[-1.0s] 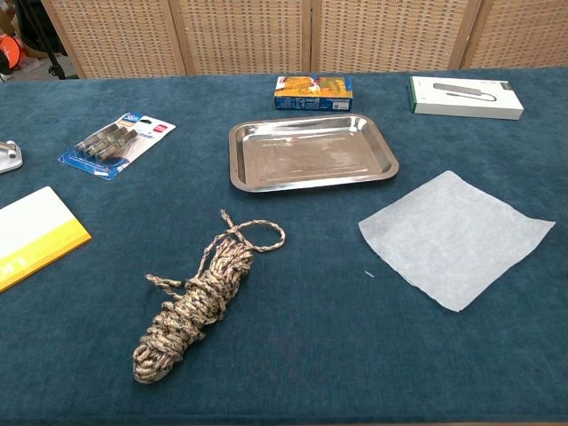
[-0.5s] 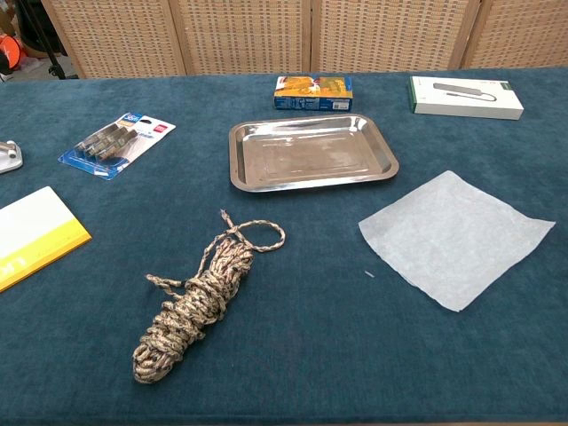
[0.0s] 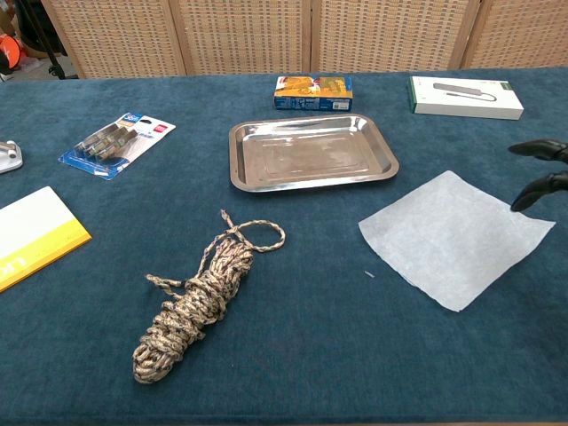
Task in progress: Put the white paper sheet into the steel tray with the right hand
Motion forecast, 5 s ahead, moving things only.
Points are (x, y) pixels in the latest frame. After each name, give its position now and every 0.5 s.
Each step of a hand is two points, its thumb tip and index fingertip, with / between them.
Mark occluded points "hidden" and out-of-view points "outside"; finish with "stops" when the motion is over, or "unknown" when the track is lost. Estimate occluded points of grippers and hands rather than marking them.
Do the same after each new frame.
white paper sheet: (454, 235) (454, 235) (454, 235) (452, 232) (445, 222) (452, 178) (441, 84) (383, 72) (335, 119) (316, 146) (310, 153)
right five-fingered robot hand: (566, 284)/(513, 209) (503, 324)/(446, 251) (492, 319)/(440, 257) (463, 292)/(441, 264) (442, 270)/(440, 259) (442, 188)/(448, 174) (422, 49)/(427, 43) (345, 38)/(349, 32) (288, 101)/(292, 92) (269, 142)/(272, 135) (268, 175)/(251, 123)

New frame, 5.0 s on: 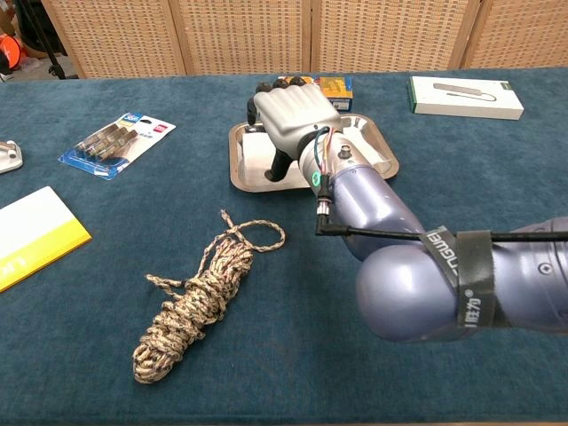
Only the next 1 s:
right five-fingered robot hand: (268, 175)/(251, 123) (242, 167)/(226, 82) (303, 115)/(279, 71)

